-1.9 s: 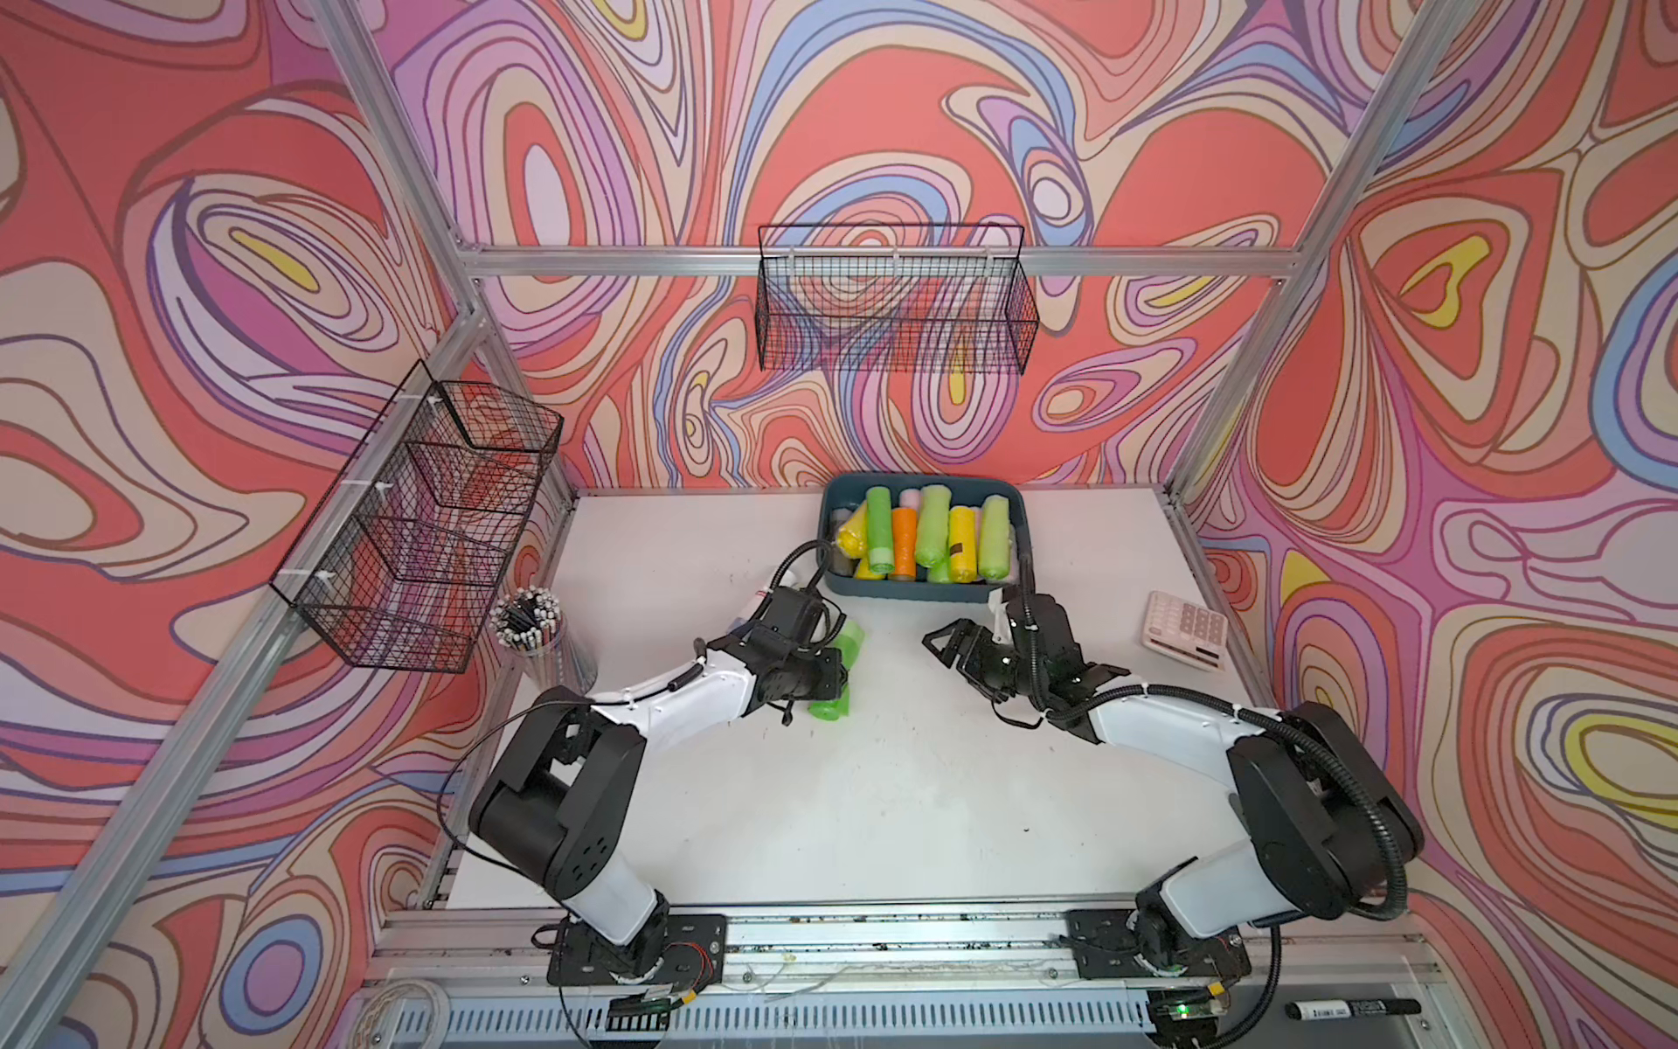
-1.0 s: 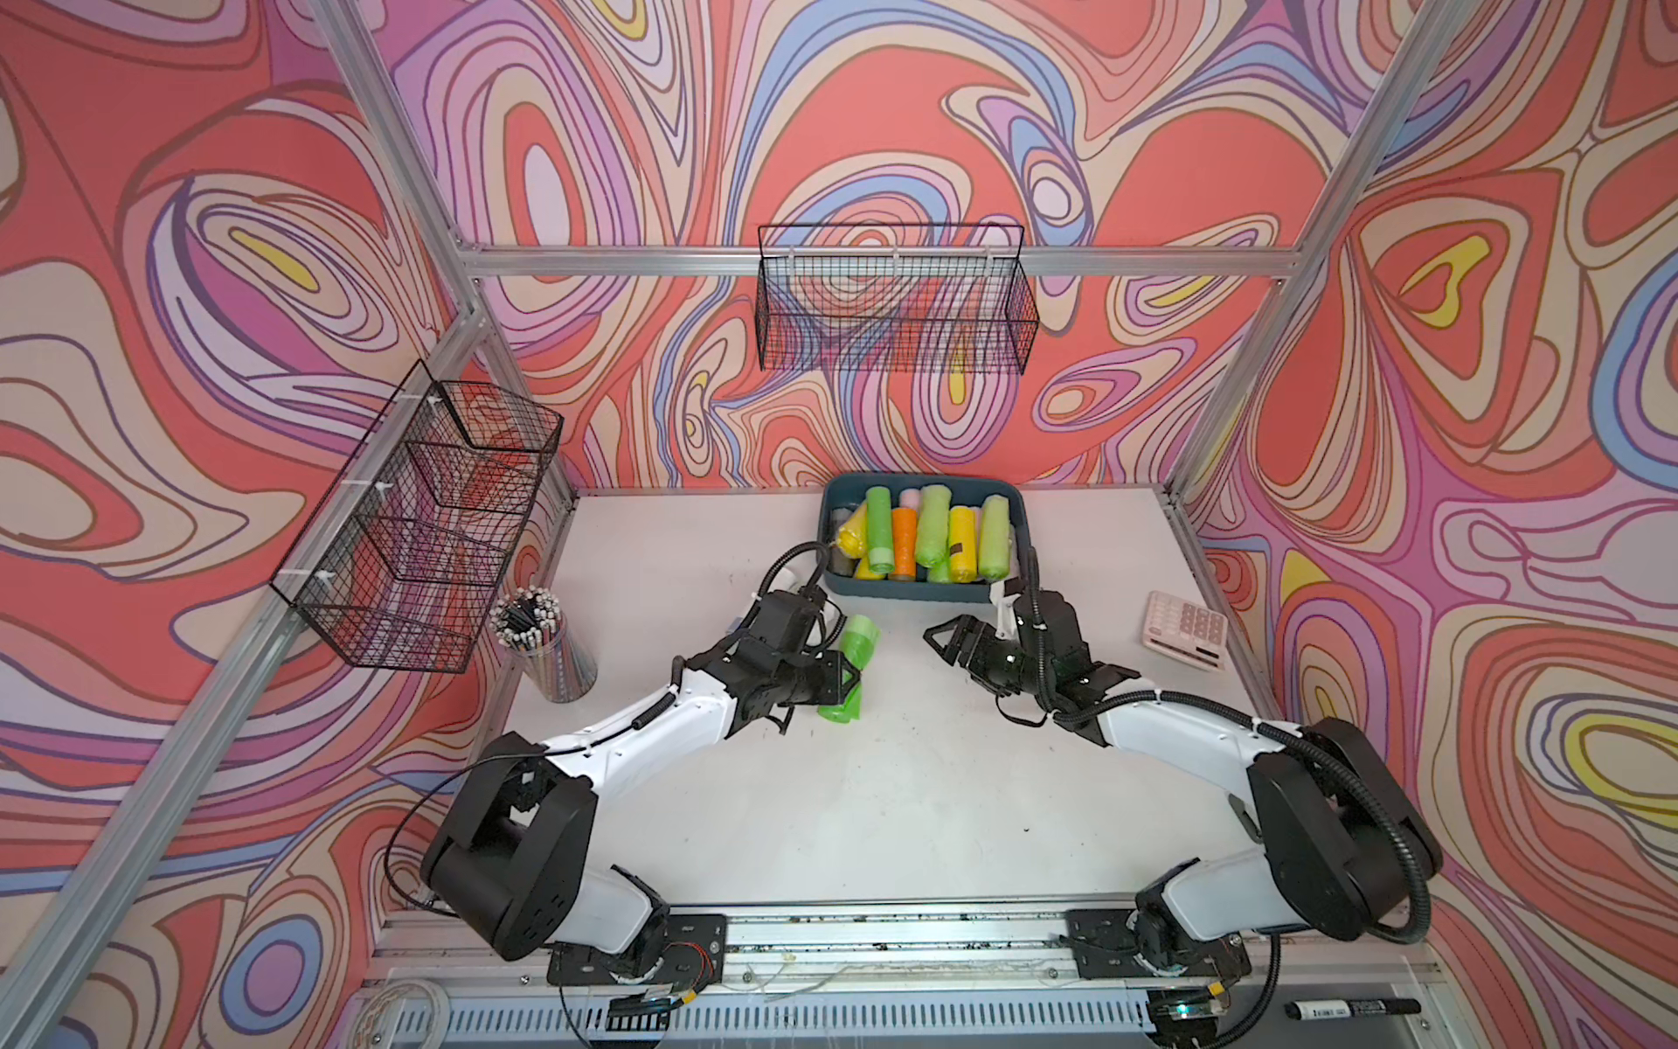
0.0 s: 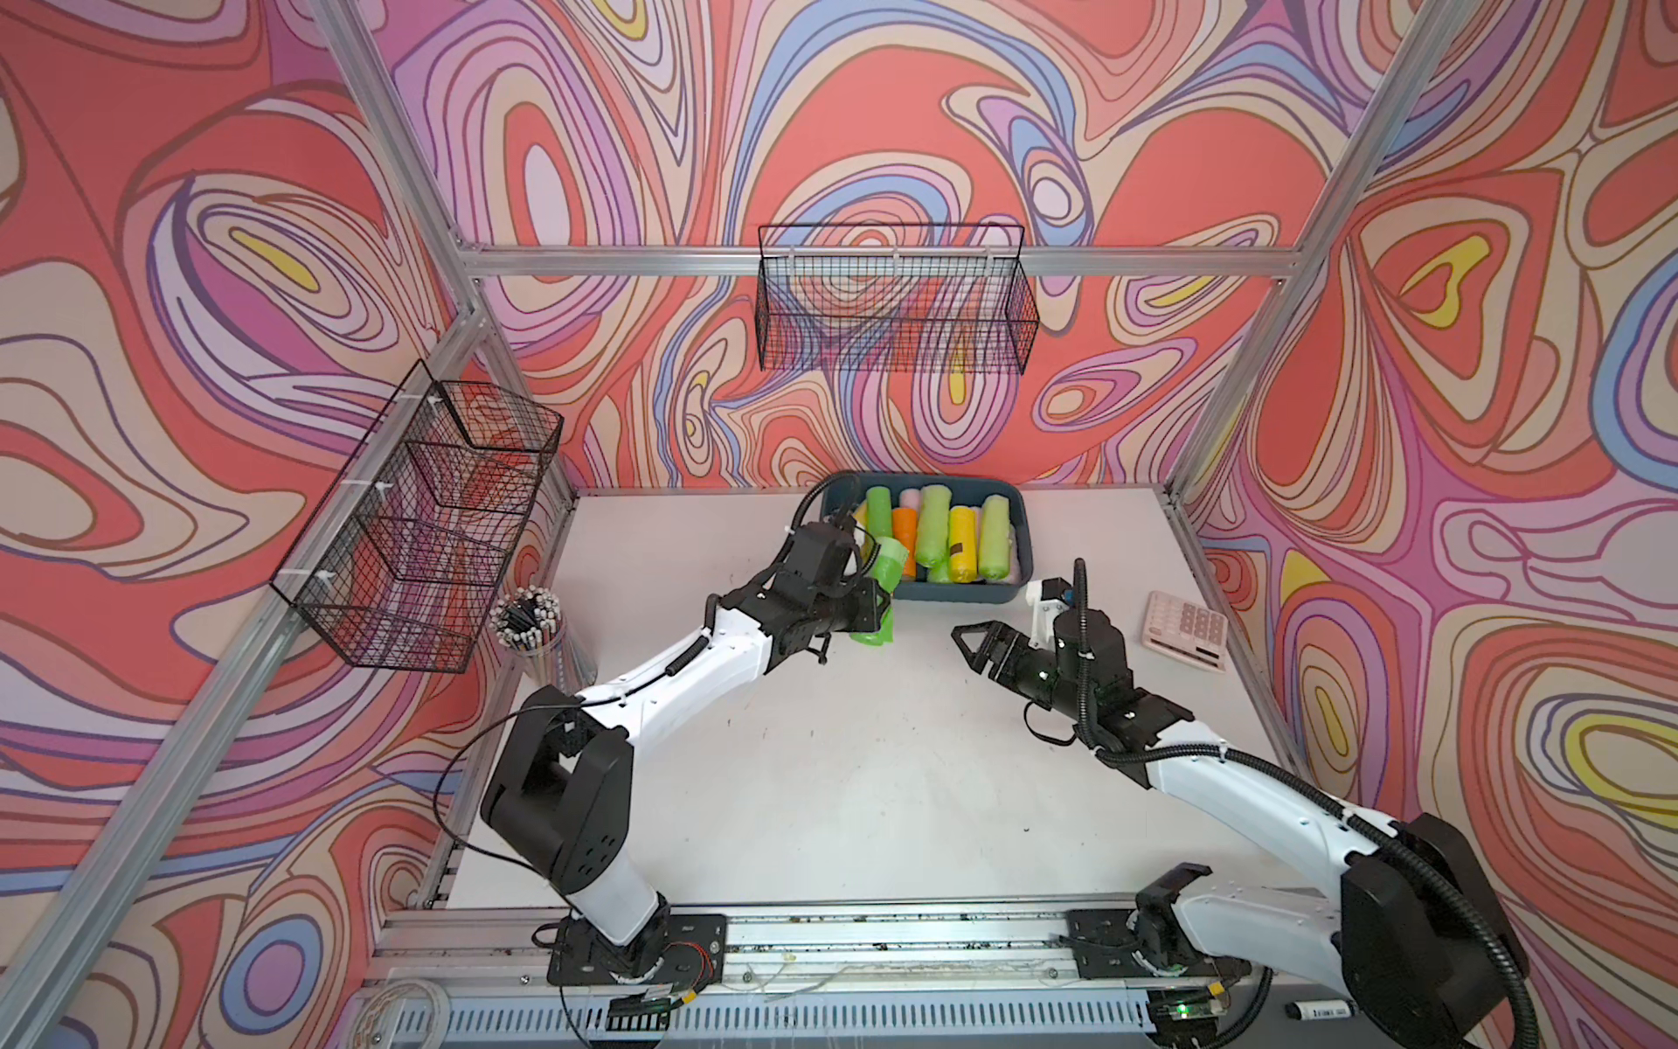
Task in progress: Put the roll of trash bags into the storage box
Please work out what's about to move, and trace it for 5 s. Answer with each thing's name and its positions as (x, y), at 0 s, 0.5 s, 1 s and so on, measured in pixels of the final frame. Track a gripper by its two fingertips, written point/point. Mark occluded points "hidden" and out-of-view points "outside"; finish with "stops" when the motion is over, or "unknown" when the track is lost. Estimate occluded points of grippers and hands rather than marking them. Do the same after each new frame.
bright green trash bag roll: (881, 593) (898, 569) (919, 547) (938, 533) stops
robot's left gripper: (870, 601)/(887, 601) (887, 578)/(903, 578) (908, 556)/(924, 555) (928, 539)/(943, 539) (950, 536)/(964, 533) (955, 523)/(969, 519) (948, 522)/(962, 519) (941, 529)/(968, 525) (923, 529)/(975, 525) (898, 534)/(954, 533) (819, 562)/(882, 559)
robot's right gripper: (954, 632)/(986, 650) (965, 631)/(1001, 649) (971, 634)/(1008, 651) (987, 628)/(1026, 646) (1000, 632)/(1042, 651) (1002, 634)/(1045, 653) (1002, 634)/(1045, 653) (1002, 635)/(1045, 654) (998, 633)/(1044, 654) (981, 626)/(1028, 649) (947, 580)/(994, 602)

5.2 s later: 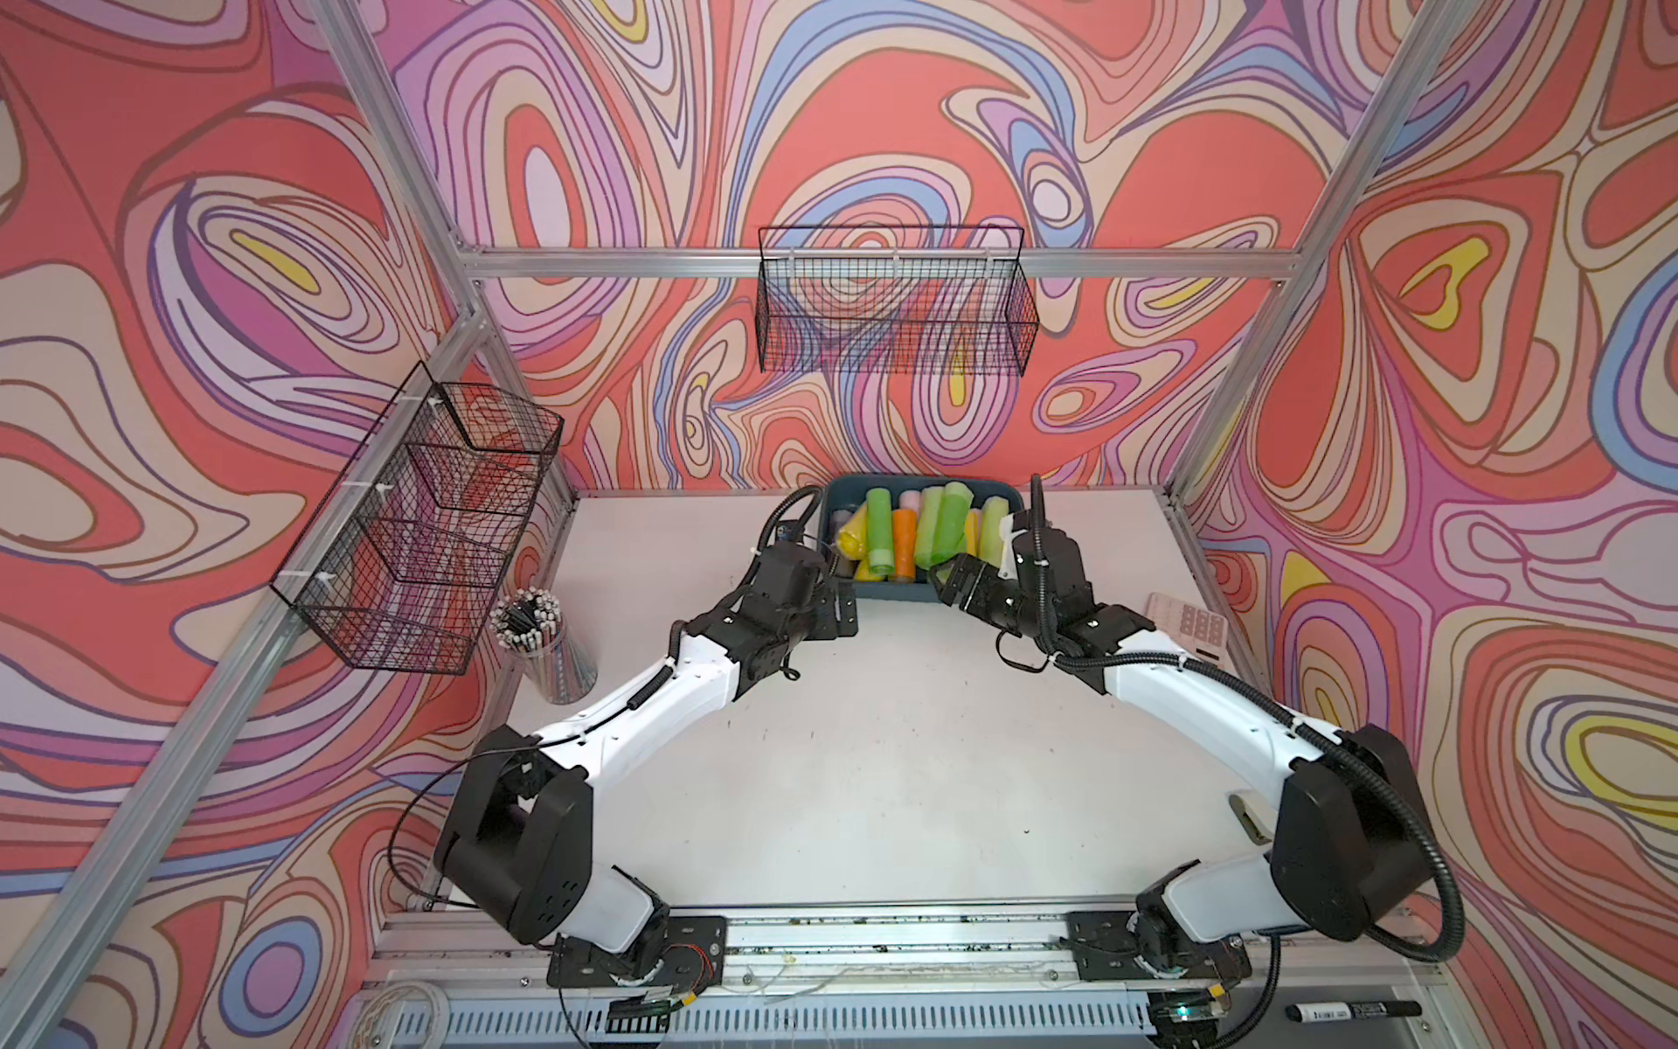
pale green trash bag roll: hidden (784, 627) (784, 627) (784, 627) (784, 627) (784, 627) (785, 627) (788, 627) (795, 631) (831, 611) (870, 570)
robot's left gripper: (787, 597)/(852, 595) (732, 626)/(795, 625) (760, 635)/(807, 636) (765, 627)/(805, 626) (770, 619)/(804, 619) (771, 615)/(804, 616) (771, 615)/(804, 615) (777, 617)/(801, 617) (783, 629)/(801, 629) (826, 601)/(844, 600) (871, 545)/(889, 544)
robot's right gripper: (930, 570)/(976, 591) (909, 555)/(950, 577) (911, 544)/(954, 566) (918, 543)/(962, 564) (927, 545)/(974, 566) (943, 542)/(992, 562) (948, 543)/(998, 564) (949, 548)/(999, 569) (936, 558)/(985, 577) (944, 581)/(991, 603) (963, 587)/(1011, 610)

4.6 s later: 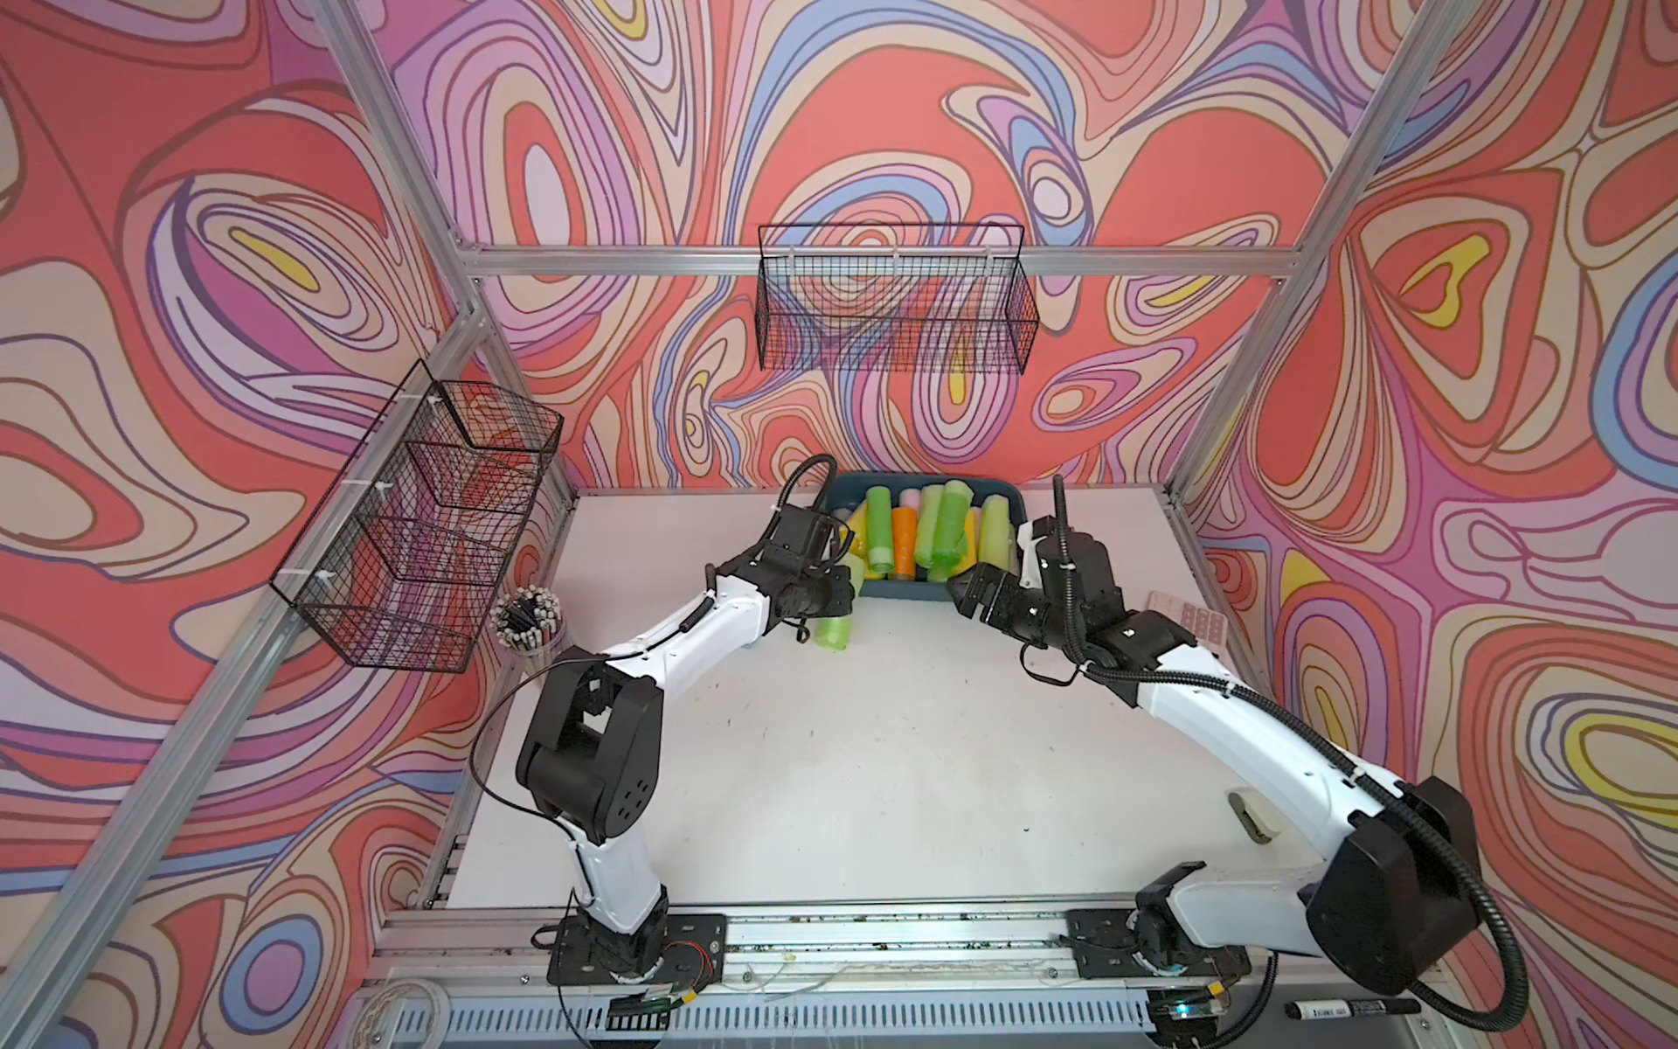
pale green trash bag roll: (839, 606) (878, 562) (918, 524) (951, 521) (974, 515) stops
robot's left gripper: (832, 595)/(851, 594) (879, 537)/(897, 536) (911, 519)/(929, 517) (953, 512)/(968, 508) (971, 512)/(985, 508) (968, 503)/(982, 500) (970, 511)/(984, 508) (966, 510)/(988, 506) (959, 509)/(991, 503) (932, 513)/(981, 503) (861, 518)/(920, 516)
robot's right gripper: (949, 584)/(996, 605) (964, 584)/(1012, 607) (983, 588)/(1033, 610) (991, 595)/(1045, 616) stops

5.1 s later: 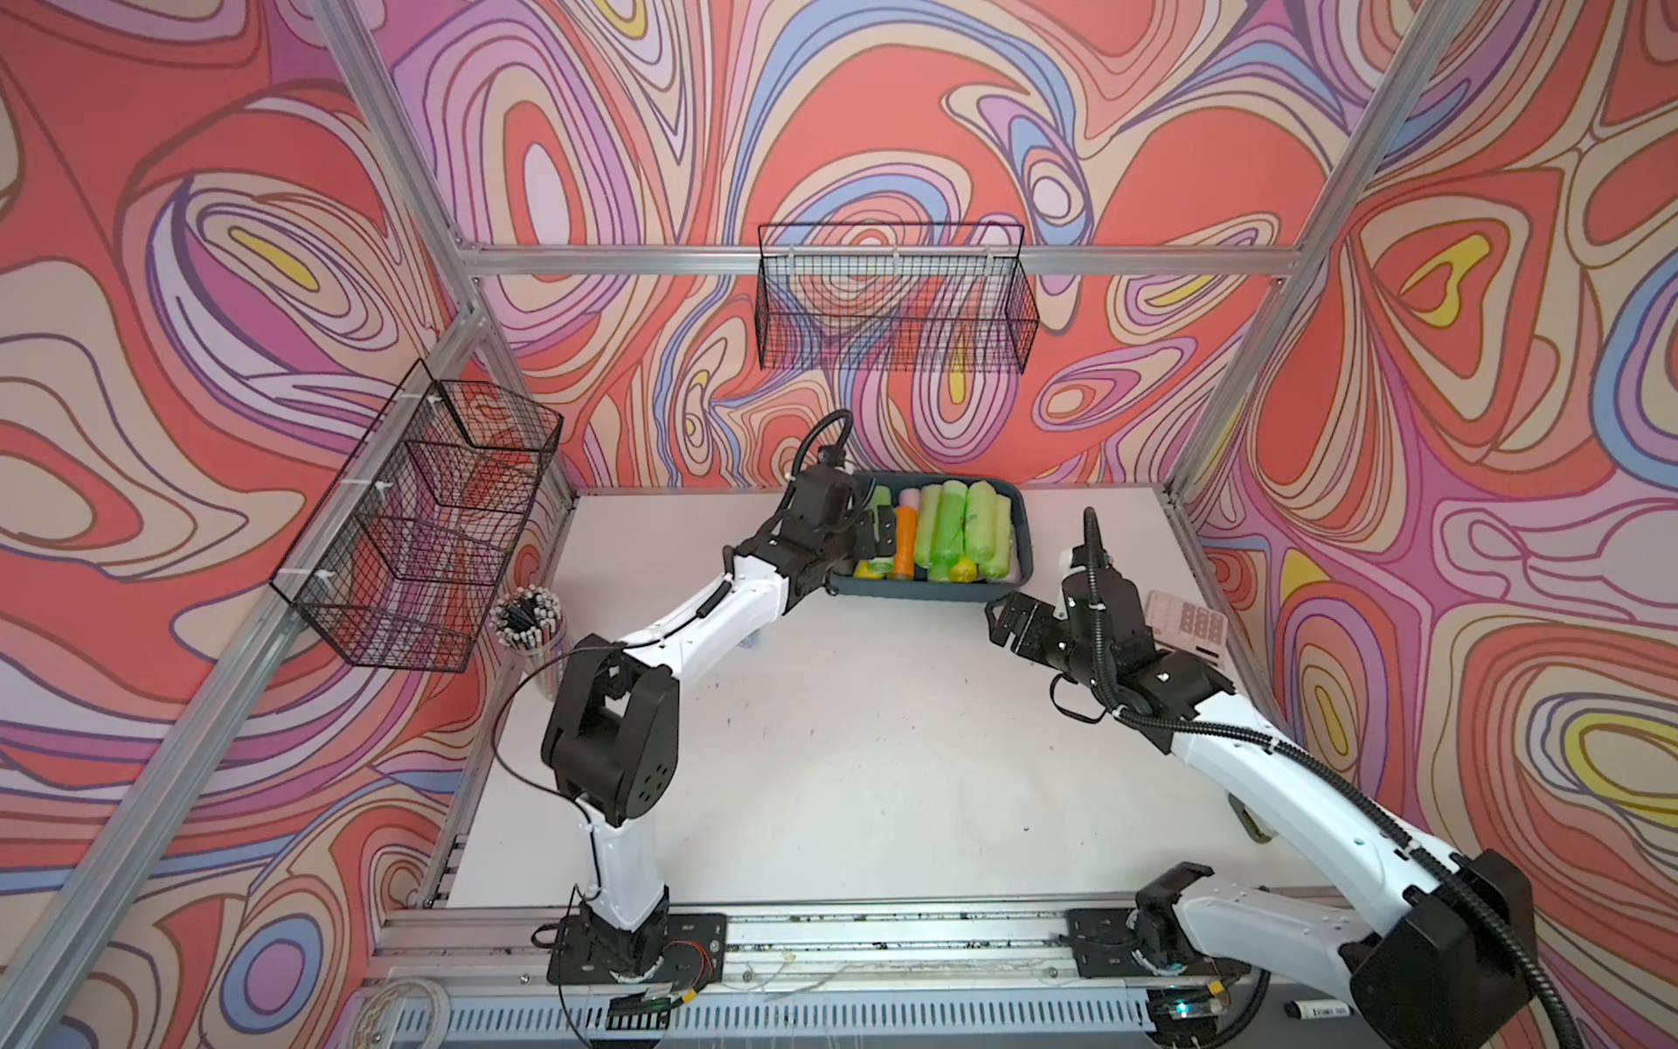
white roll with blue end: (760, 608) (760, 608) (760, 608) (762, 609) (764, 610) (766, 614) (773, 593) (823, 561) (852, 526) stops
robot's left gripper: (833, 522)/(894, 521) (736, 596)/(799, 598) (725, 610)/(778, 611) (735, 609)/(777, 610) (756, 609)/(774, 609) (756, 615)/(772, 616) (763, 591)/(779, 591) (814, 560)/(830, 560) (850, 524)/(865, 522) (855, 519)/(870, 518) (846, 530)/(875, 528)
robot's right gripper: (989, 607)/(1042, 628) (961, 592)/(1013, 610) (948, 587)/(998, 603) (949, 587)/(999, 604) (954, 586)/(1005, 603) (953, 586)/(1005, 603) (949, 588)/(999, 606) (949, 587)/(998, 605) (953, 589)/(1003, 607) stops

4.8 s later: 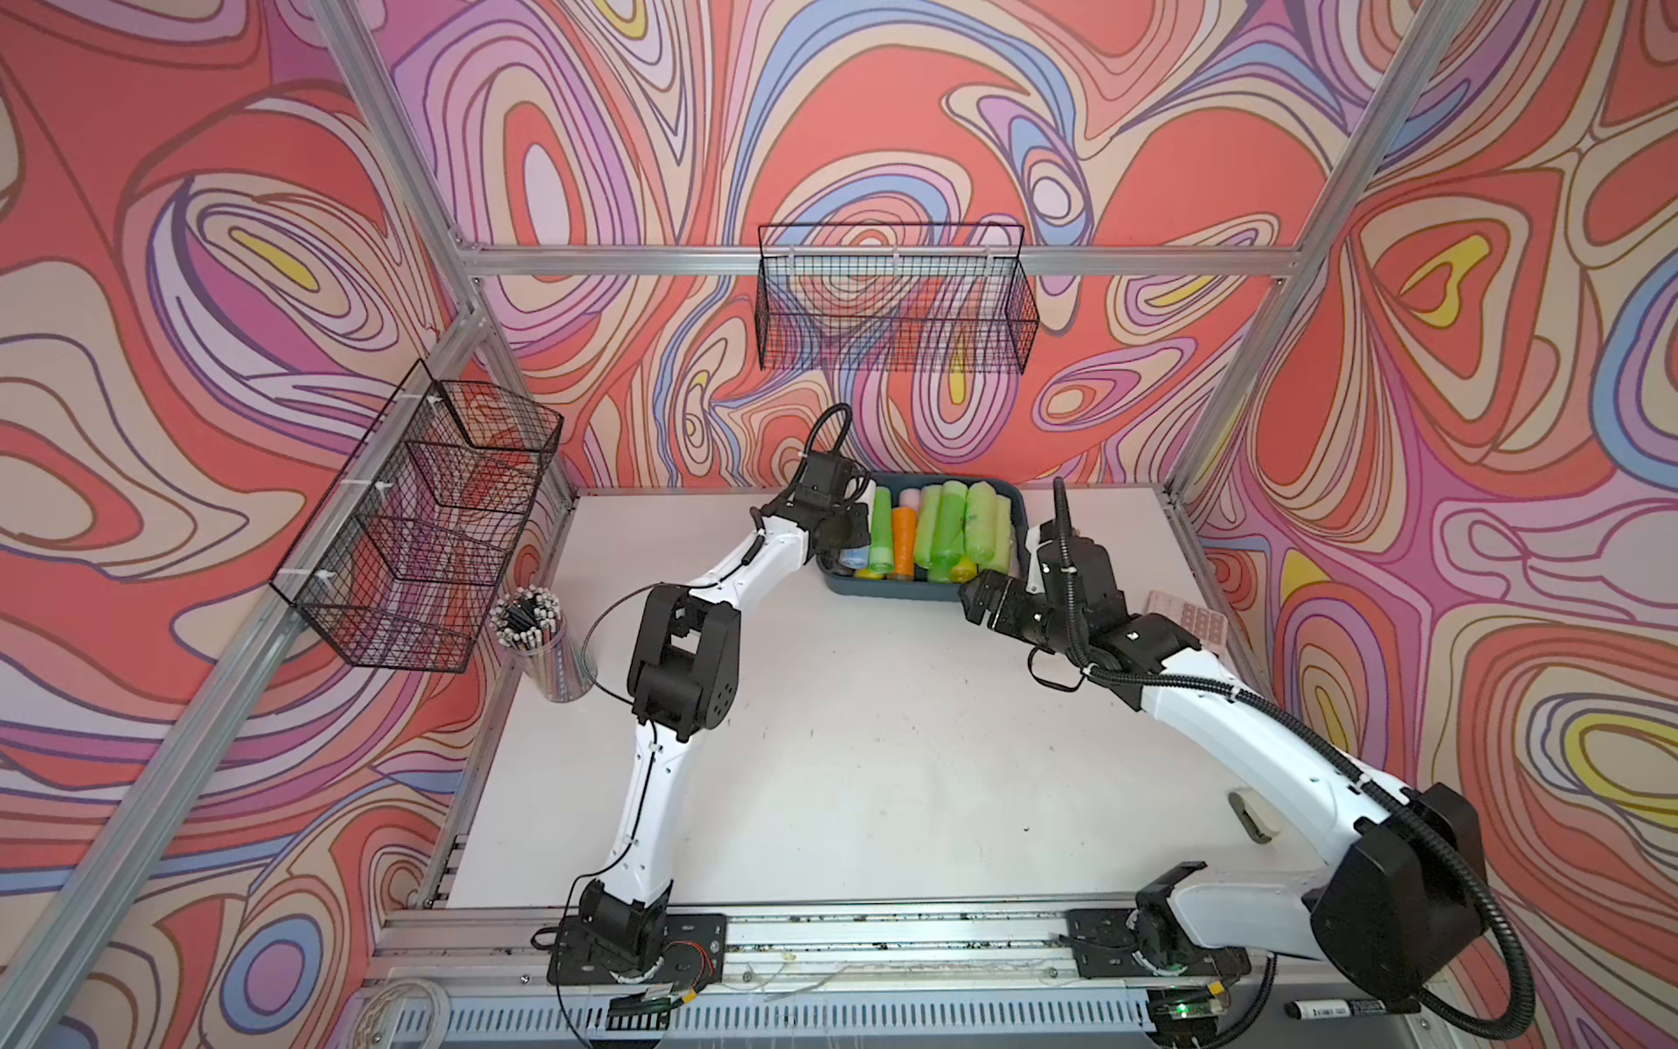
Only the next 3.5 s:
robot's left gripper: (852, 529)/(866, 527) (835, 530)/(876, 527) (777, 538)/(839, 534) (654, 634)/(724, 621) (615, 673)/(682, 659) (634, 646)/(699, 639) stops
robot's right gripper: (961, 590)/(1013, 608) (963, 588)/(1014, 608) (970, 580)/(1024, 600) (981, 577)/(1036, 596) (1020, 592)/(1078, 612) (1067, 617)/(1133, 638) (1062, 614)/(1126, 626) (1074, 602)/(1134, 612)

